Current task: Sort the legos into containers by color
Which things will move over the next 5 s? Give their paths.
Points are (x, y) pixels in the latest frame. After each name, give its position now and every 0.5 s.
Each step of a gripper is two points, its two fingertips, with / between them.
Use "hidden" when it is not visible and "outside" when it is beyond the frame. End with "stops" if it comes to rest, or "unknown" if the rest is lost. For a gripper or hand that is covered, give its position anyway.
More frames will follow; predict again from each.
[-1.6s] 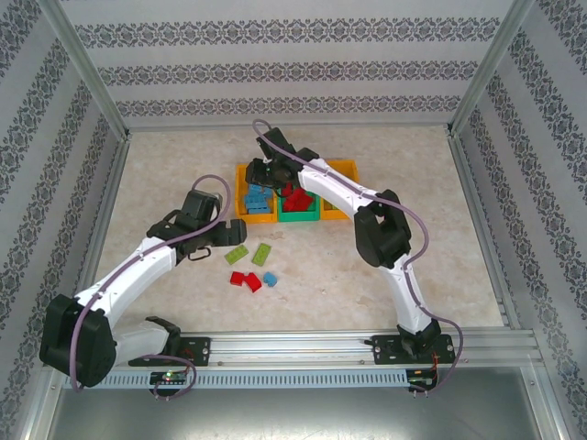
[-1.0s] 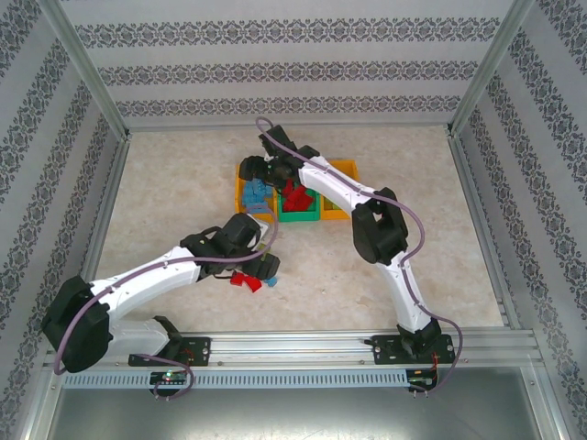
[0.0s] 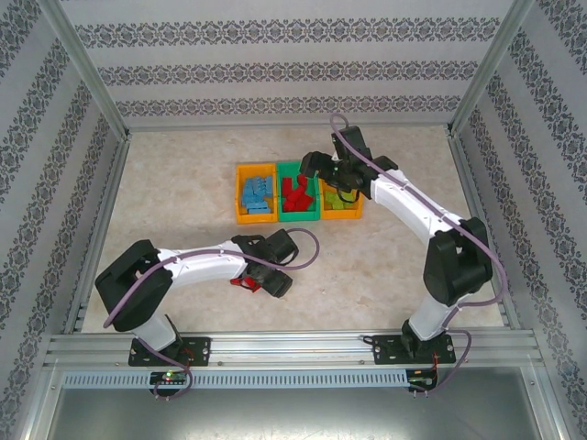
long green lego brick: hidden hidden hidden (261, 254) (261, 254) (261, 254) (266, 254) (286, 255) (309, 248) (330, 219) (336, 190)
robot's left gripper: (266, 274)/(282, 287) (269, 277)/(276, 283) (271, 243)/(279, 249) (250, 187)/(259, 190) (252, 177)/(269, 178) (240, 174)/(271, 176) (222, 183)/(254, 184) (202, 192)/(235, 190) (193, 207)/(226, 204) (197, 236)/(229, 235) (208, 245)/(237, 246)
robot's right gripper: (306, 168)/(331, 179) (316, 172)/(341, 184) (323, 193)/(349, 202) (308, 234)/(337, 236) (282, 244)/(309, 248) (256, 245)/(282, 250) (254, 250)/(277, 254) (270, 253)/(281, 254) (305, 254)/(314, 255) (332, 215)/(341, 216) (334, 178)/(346, 180)

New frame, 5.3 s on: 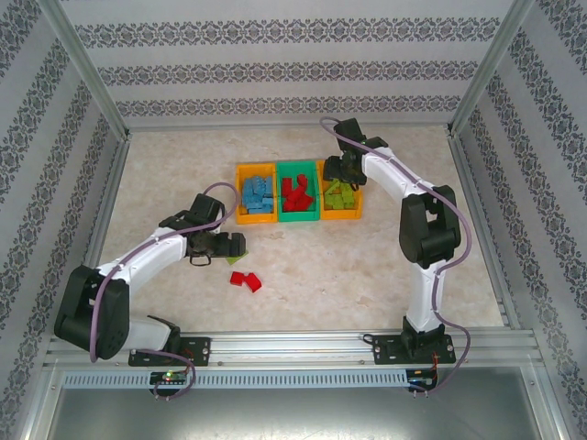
long green lego brick: (237, 254) (237, 254) (237, 254) (237, 254) (237, 254) (238, 254) (279, 243) (282, 242) (282, 242) hidden (282, 242)
robot's left gripper: (211, 249)/(239, 249) (216, 258)/(245, 251) (222, 264)/(250, 248) (223, 262)/(250, 248) (224, 261)/(246, 251) (228, 258)/(249, 250) (268, 242)/(291, 238) (292, 226)/(317, 223) (246, 231)/(278, 225) (193, 246)/(224, 234) (182, 250)/(212, 236)
robot's right gripper: (331, 176)/(351, 179) (332, 176)/(357, 181) (336, 187)/(362, 193) (347, 194)/(373, 201) (356, 197)/(381, 206) (363, 200)/(388, 210) (376, 206)/(402, 217) (377, 209)/(401, 221) (323, 232)/(352, 238) (267, 239)/(296, 239) (263, 242)/(289, 239)

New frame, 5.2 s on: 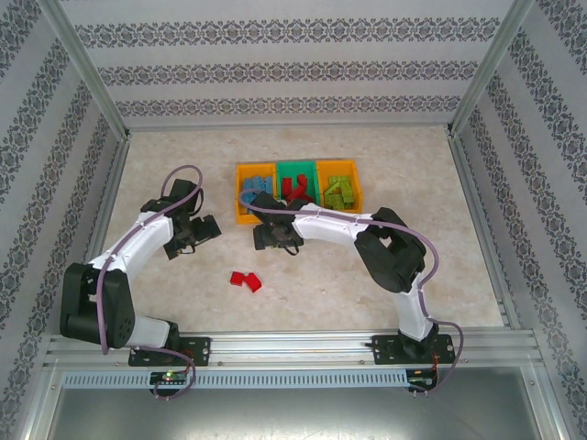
long green lego brick: (282, 242) (282, 242) hidden hidden hidden (341, 201) (342, 201) hidden (342, 202) stops
robot's left gripper: (182, 250)/(212, 235) (182, 251)/(212, 237) (183, 252)/(213, 237) (183, 252)/(213, 237) (183, 251)/(213, 237) (185, 252)/(215, 238) (188, 261)/(218, 246) (193, 267)/(223, 251) (198, 259)/(227, 245) (194, 260)/(223, 245) (193, 261)/(222, 246)
robot's right gripper: (264, 242)/(290, 239) (269, 242)/(296, 238) (270, 247)/(297, 242) (277, 243)/(296, 239) (296, 248)/(314, 244) (327, 215)/(345, 215) (333, 184)/(353, 186) (325, 183)/(352, 185) (266, 256)/(291, 243) (247, 286)/(268, 270) (253, 283)/(262, 276)

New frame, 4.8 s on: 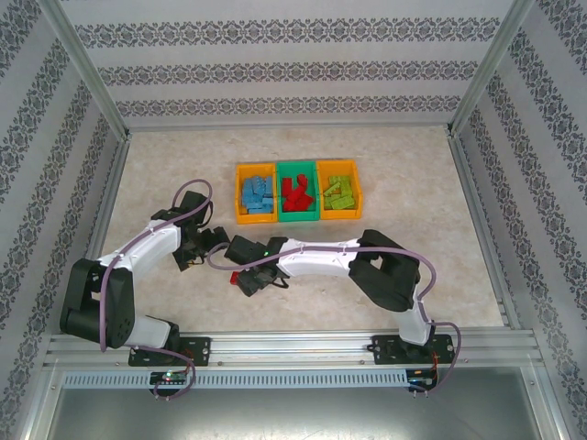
square red lego brick: (237, 279) (237, 279) (237, 279) (237, 279) hidden hidden hidden hidden (293, 185) stops
robot's left gripper: (194, 262)/(223, 247) (192, 259)/(221, 245) (202, 268)/(234, 261) (213, 273)/(245, 273) (221, 280)/(248, 285) (226, 281)/(245, 285) (235, 278)/(244, 280) (280, 213)/(289, 214) (289, 184)/(299, 184) (275, 186)/(304, 183) (210, 184)/(244, 186)
robot's right gripper: (248, 285)/(263, 274) (266, 265)/(275, 260) (292, 192)/(302, 191) (291, 189)/(310, 189) (294, 181)/(324, 182) (341, 197)/(374, 202) (358, 207)/(390, 215) (358, 222)/(390, 231) (361, 231)/(392, 239) (365, 231)/(397, 237) (386, 214)/(419, 217)

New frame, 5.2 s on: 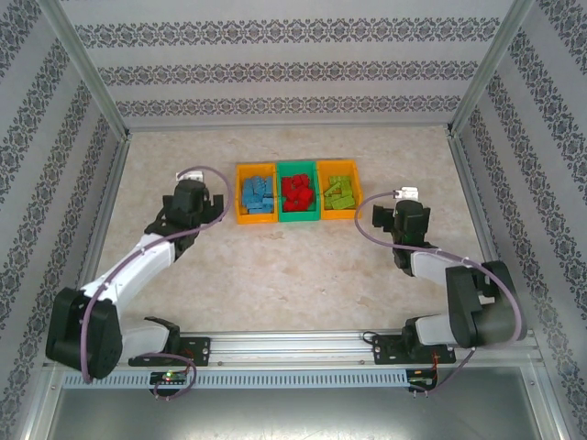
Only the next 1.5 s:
robot's left gripper: (180, 199)/(214, 199) (158, 213)/(191, 210) (173, 211)/(204, 211) (174, 211)/(205, 211)

